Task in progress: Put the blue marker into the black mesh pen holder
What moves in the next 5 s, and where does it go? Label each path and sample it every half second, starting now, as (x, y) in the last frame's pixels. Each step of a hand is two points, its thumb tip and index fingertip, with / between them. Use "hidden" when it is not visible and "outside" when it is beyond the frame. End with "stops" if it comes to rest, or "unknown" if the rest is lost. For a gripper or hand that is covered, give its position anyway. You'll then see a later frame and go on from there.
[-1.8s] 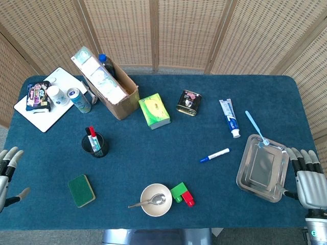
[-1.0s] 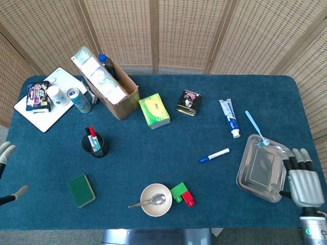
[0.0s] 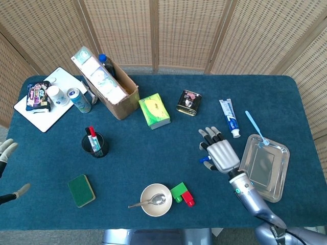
blue marker: (215, 156) (215, 156) (215, 156) (215, 156) (215, 157) (216, 155) (218, 150) (222, 145) (227, 143) (231, 142) (236, 140)
left robot hand: (30, 184)/(17, 144) (30, 184)/(18, 144) (32, 185)/(22, 144) (33, 184)/(23, 144) (34, 185)/(24, 144) (34, 185)/(24, 145) (34, 181)/(25, 141) (43, 170)/(35, 132) (66, 160)/(61, 126) (91, 156)/(88, 125) (102, 154)/(96, 126)
right robot hand: (204, 162)/(201, 148) (208, 159)/(205, 148) (211, 159)/(207, 149) (212, 159)/(209, 151) (212, 159)/(213, 154) (212, 158)/(214, 152) (214, 153)/(216, 147) (218, 149)/(220, 143) (222, 146)/(225, 141) (226, 145)/(229, 140) (230, 144)/(234, 138)

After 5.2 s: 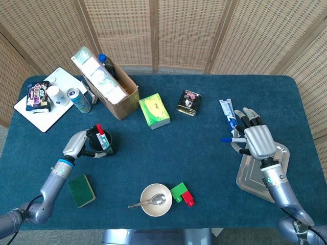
blue marker: (238, 140) (243, 138) (250, 136) (252, 136) (250, 138) (244, 140) (238, 141) (221, 143) (191, 147) (168, 153) (162, 154)
black mesh pen holder: (102, 143) (134, 146) (163, 159) (163, 161) stops
red marker: (105, 138) (136, 141) (166, 154) (165, 156) stops
black marker: (101, 140) (132, 142) (161, 154) (161, 156) stops
left robot hand: (106, 154)/(98, 127) (135, 158)/(129, 130) (164, 170)/(160, 142) (159, 173)/(161, 142) (133, 173)/(138, 137) (79, 170)/(79, 130) (38, 175)/(30, 134) (24, 180)/(11, 140) stops
right robot hand: (232, 143)/(235, 138) (237, 141)/(241, 135) (245, 139)/(249, 134) (246, 139)/(250, 134) (244, 140)/(248, 135) (238, 143)/(242, 137) (232, 143)/(237, 137) (216, 145)/(221, 138) (186, 148)/(191, 141) (165, 154)/(168, 147) (158, 155)/(161, 148)

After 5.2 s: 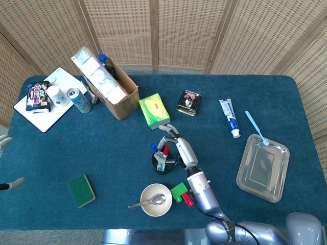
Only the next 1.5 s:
blue marker: (159, 155) (156, 162) stops
left robot hand: (24, 178)/(12, 138) (23, 178)/(12, 139) (24, 178)/(12, 138) (20, 183)/(8, 144)
right robot hand: (155, 155)/(159, 149) (164, 154)/(163, 130) (186, 149)/(184, 122) (245, 155)/(244, 134)

